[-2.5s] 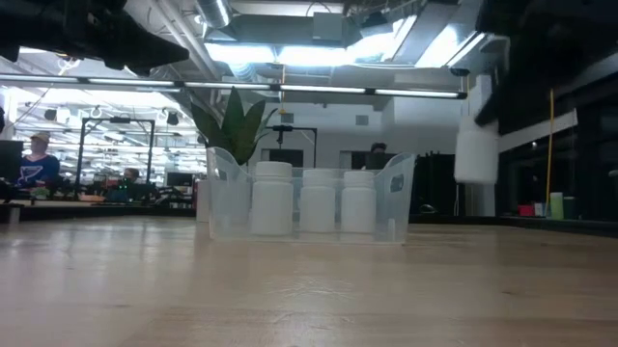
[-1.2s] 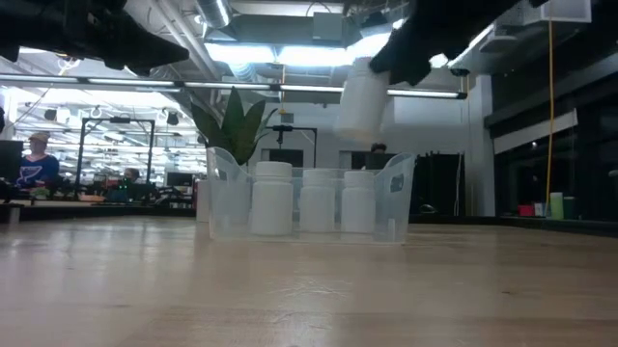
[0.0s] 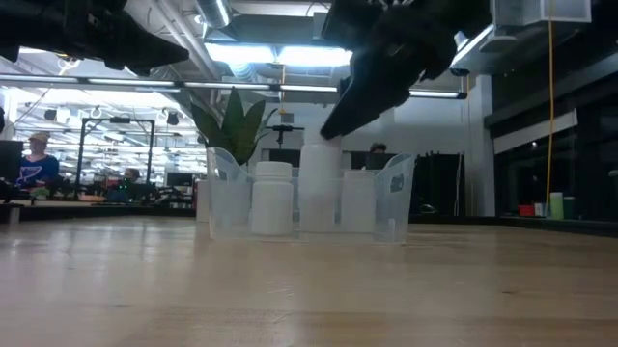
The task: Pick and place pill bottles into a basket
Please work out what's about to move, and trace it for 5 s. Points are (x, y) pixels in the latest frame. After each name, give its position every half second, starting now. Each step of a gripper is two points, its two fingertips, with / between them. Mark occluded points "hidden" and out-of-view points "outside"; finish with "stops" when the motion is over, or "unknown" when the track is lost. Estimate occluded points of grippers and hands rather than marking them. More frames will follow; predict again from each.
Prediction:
white pill bottle: (320, 163) (316, 189) (315, 199) stops
robot's left gripper: (189, 54)/(188, 54) (189, 54)/(188, 54) (189, 54)/(188, 54) (189, 55)/(188, 54) (189, 55)/(188, 55) (188, 58)/(188, 57) (187, 69)/(187, 69) stops
robot's right gripper: (324, 136)/(319, 141) (316, 168)/(312, 170) (316, 176)/(312, 177) (315, 174)/(311, 176) (318, 107)/(313, 115) (388, 70)/(388, 70) (480, 108)/(480, 108) (590, 98)/(589, 98) outside outside outside

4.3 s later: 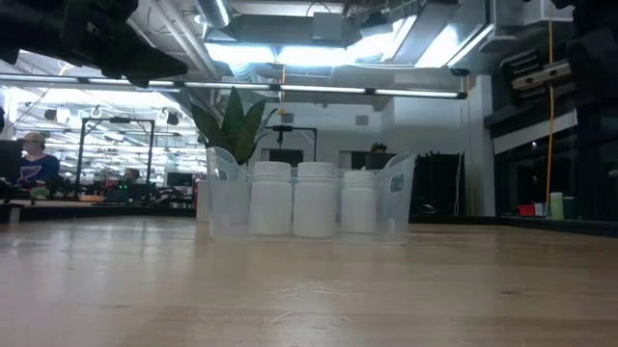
robot's right gripper: outside outside outside outside/(612, 66) outside outside outside outside outside outside outside

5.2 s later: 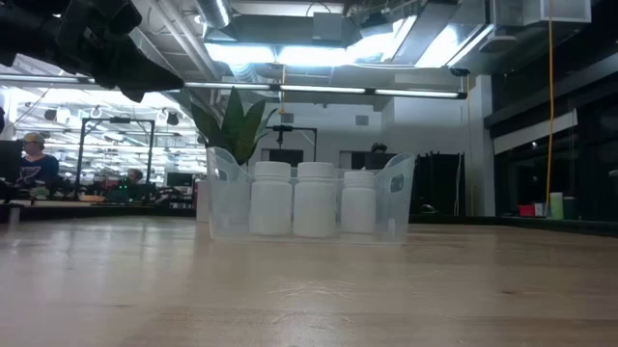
white pill bottle: hidden hidden hidden hidden hidden hidden hidden hidden hidden (527, 40) (431, 47)
robot's right gripper: outside outside outside outside outside outside outside outside outside outside/(567, 17) (446, 20)/(428, 33)

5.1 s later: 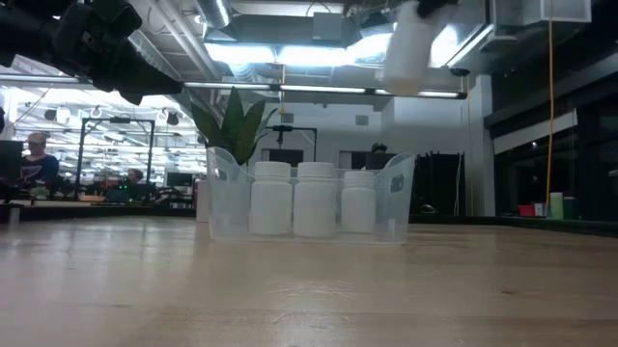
white pill bottle: (408, 49) (361, 87) (364, 125) (365, 161) (365, 186) (364, 196) (360, 197) stops
robot's left gripper: (182, 88)/(181, 88) (182, 88)/(181, 88) (182, 88)/(181, 88) (182, 88)/(181, 88) (181, 91)/(181, 91) (181, 91)/(180, 91) (181, 91)/(180, 91) (181, 91)/(180, 91) (184, 96)/(183, 95) (186, 84)/(186, 84) (174, 75)/(174, 75)
robot's right gripper: (423, 18)/(405, 32) (368, 59)/(357, 66) (364, 102)/(351, 107) (366, 133)/(354, 136) (366, 166)/(353, 165) (366, 172)/(353, 170) (358, 169)/(346, 168) (365, 168)/(347, 166) (371, 84)/(362, 89) (400, 86)/(399, 86) (425, 78)/(425, 78)

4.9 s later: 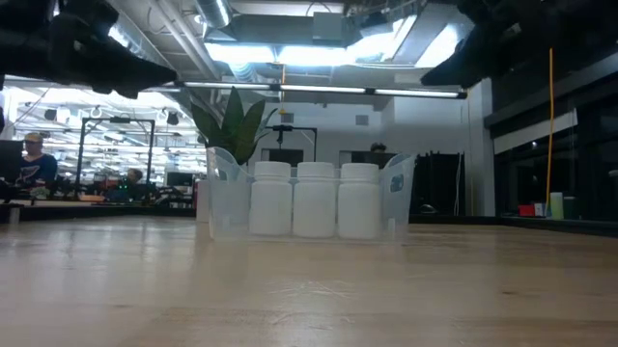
robot's left gripper: (178, 77)/(178, 77) (164, 78)/(164, 78) (165, 83)/(165, 83) (167, 84)/(167, 84) (169, 91)/(169, 91) stops
robot's right gripper: (422, 82)/(422, 82) (438, 72)/(438, 72) (472, 63)/(472, 63) (471, 87)/(471, 87) (472, 91)/(470, 93) (471, 91)/(470, 92) (477, 85)/(475, 87) (533, 44)/(530, 46) (573, 17)/(569, 19) stops

